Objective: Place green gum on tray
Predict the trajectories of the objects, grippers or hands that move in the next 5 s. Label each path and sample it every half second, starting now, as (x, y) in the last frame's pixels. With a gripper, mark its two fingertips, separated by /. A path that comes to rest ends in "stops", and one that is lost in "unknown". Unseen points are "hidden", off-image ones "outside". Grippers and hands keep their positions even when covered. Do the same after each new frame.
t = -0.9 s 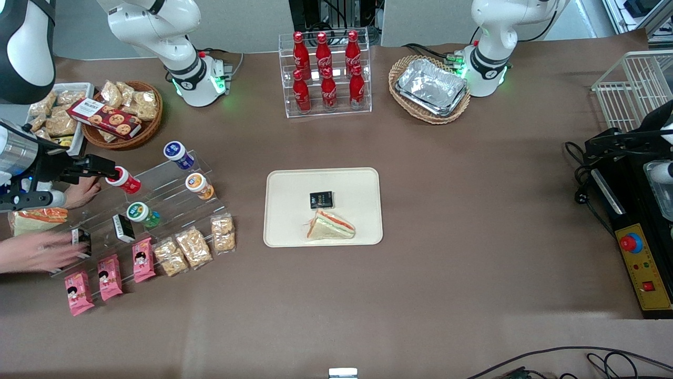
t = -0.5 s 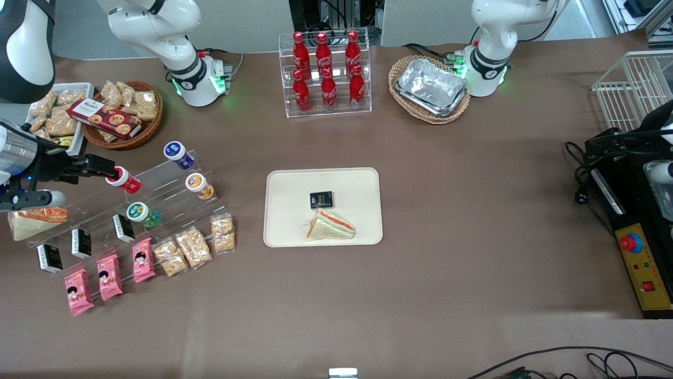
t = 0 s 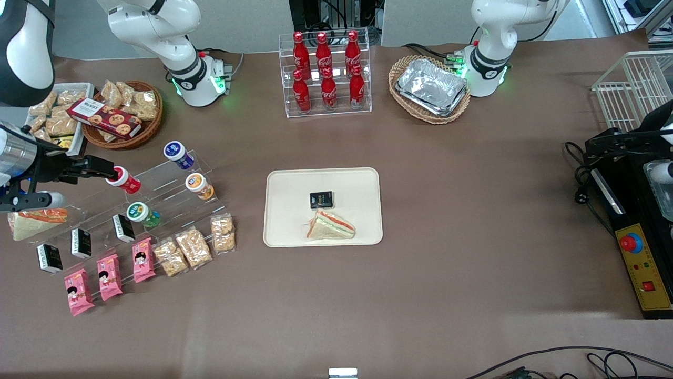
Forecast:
green gum bottle: (143, 215) (143, 215) (143, 215) (143, 215) (143, 215) (143, 215) (143, 215) (143, 215) (137, 213) (115, 202) (139, 193)
gripper: (80, 180)/(116, 176) (75, 190)/(112, 183) (88, 202)/(124, 193) (94, 212)/(127, 202) (111, 217)/(142, 208) (120, 217)/(150, 209) (125, 218)/(154, 209) (133, 217)/(151, 211) (129, 218)/(148, 211) (98, 205)/(119, 197) (79, 186)/(102, 177)

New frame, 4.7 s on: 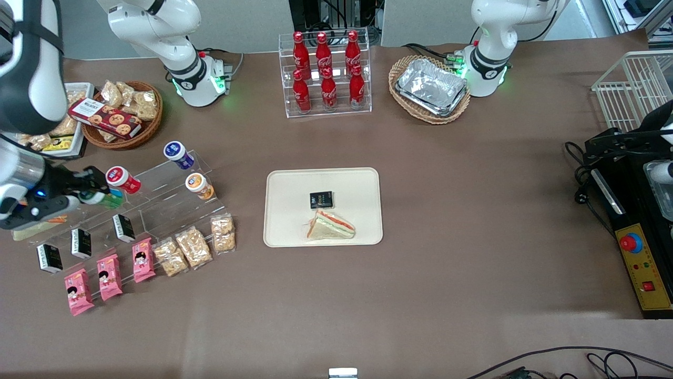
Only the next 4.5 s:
green gum bottle: (105, 197) (156, 192) (207, 186) (243, 186) (267, 189) (285, 190) (293, 189) stops
gripper: (86, 199)/(107, 190) (99, 183)/(122, 175) (177, 175)/(199, 172) (247, 186)/(267, 185) (270, 190)/(288, 190) (275, 189)/(292, 189) (285, 188)/(301, 189) (278, 189)/(304, 191) (220, 198)/(250, 197) (150, 186)/(183, 181)

